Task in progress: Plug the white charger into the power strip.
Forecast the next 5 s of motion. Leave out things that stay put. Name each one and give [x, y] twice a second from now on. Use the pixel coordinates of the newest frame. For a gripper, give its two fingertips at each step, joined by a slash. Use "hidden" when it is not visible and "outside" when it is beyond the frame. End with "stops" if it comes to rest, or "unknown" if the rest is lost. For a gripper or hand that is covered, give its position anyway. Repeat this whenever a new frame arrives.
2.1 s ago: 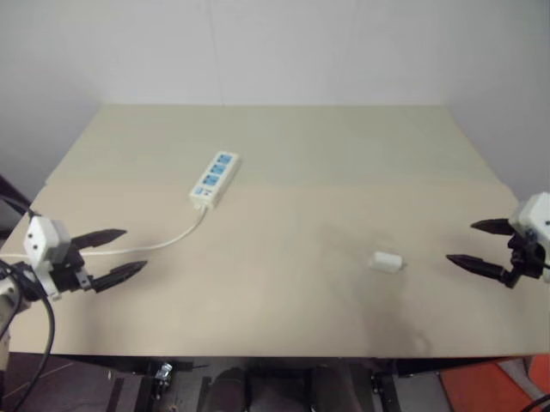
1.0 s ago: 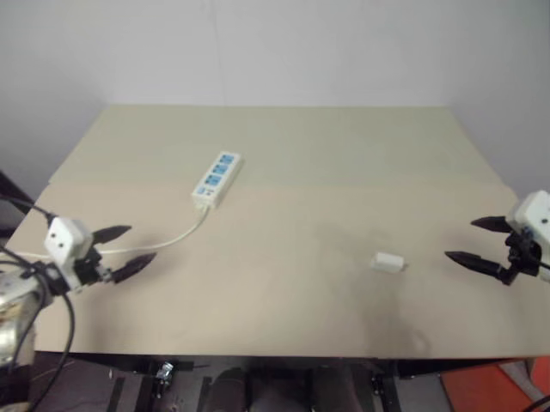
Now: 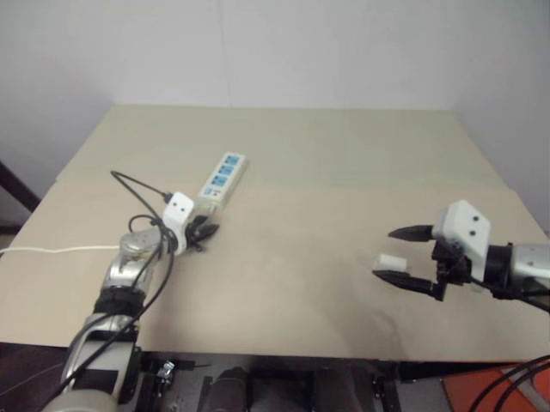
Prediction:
white power strip with blue sockets: [223, 180] [216, 190] [210, 212] [211, 213] [211, 213] [216, 212] [224, 211] [259, 239] [281, 252] [280, 253] [284, 256]
left gripper: [209, 217]/[219, 225] [202, 231]/[205, 233] [187, 235]/[208, 249] [187, 222]/[218, 238] [190, 224]/[217, 237] [192, 224]/[217, 236] [195, 223]/[220, 233] [222, 240]/[237, 262] [242, 245]/[249, 272] [241, 245]/[249, 273] [246, 246]/[251, 274]
right gripper: [388, 234]/[372, 271] [388, 238]/[372, 273] [381, 238]/[366, 272] [379, 242]/[365, 276] [381, 246]/[366, 279] [382, 246]/[366, 280] [382, 246]/[367, 280] [381, 229]/[373, 266] [377, 245]/[371, 276] [380, 248]/[376, 273] [367, 238]/[363, 257]

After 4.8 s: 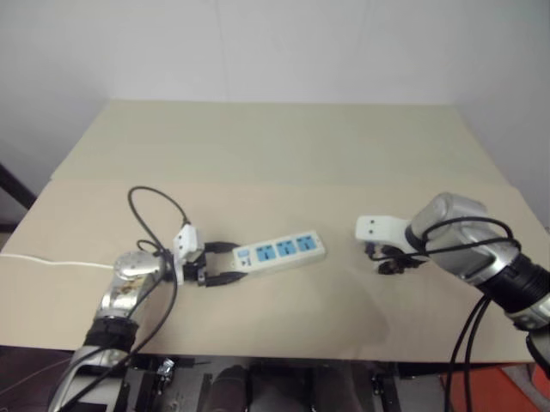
white power strip with blue sockets: [279, 253] [291, 259] [298, 263] [297, 264] [297, 264] [298, 264] [298, 264] [297, 265] stops
white charger: hidden hidden [315, 220] [290, 238] [284, 243] [284, 243] [283, 245] [281, 248] stops
left gripper: [241, 245]/[248, 274] [253, 247]/[255, 275] [261, 247]/[260, 276] [261, 246]/[260, 276] [260, 246]/[260, 276] [261, 246]/[260, 276] [261, 247]/[260, 276] [260, 248]/[259, 277] [258, 249]/[257, 278] [258, 250]/[257, 278] [258, 241]/[257, 272]
right gripper: [381, 251]/[378, 270] [347, 220]/[340, 237] [315, 205]/[304, 220] [288, 226]/[279, 240] [283, 231]/[275, 244] [282, 231]/[274, 244] [281, 233]/[274, 247] [279, 236]/[272, 250] [277, 238]/[270, 252] [278, 235]/[271, 254] [284, 230]/[276, 257]

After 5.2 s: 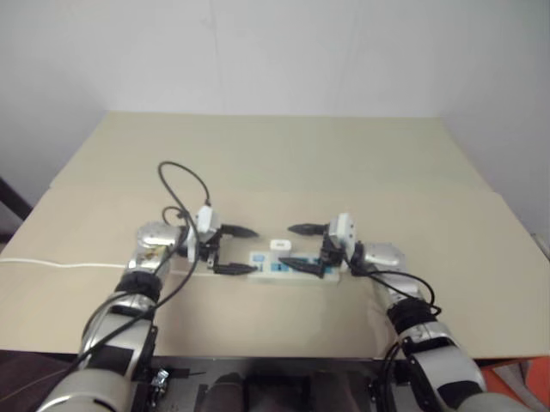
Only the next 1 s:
left gripper: [259, 235]/[258, 269] [200, 219]/[204, 256] [175, 230]/[180, 267]
right gripper: [287, 228]/[278, 258] [350, 234]/[343, 269] [391, 238]/[387, 275]

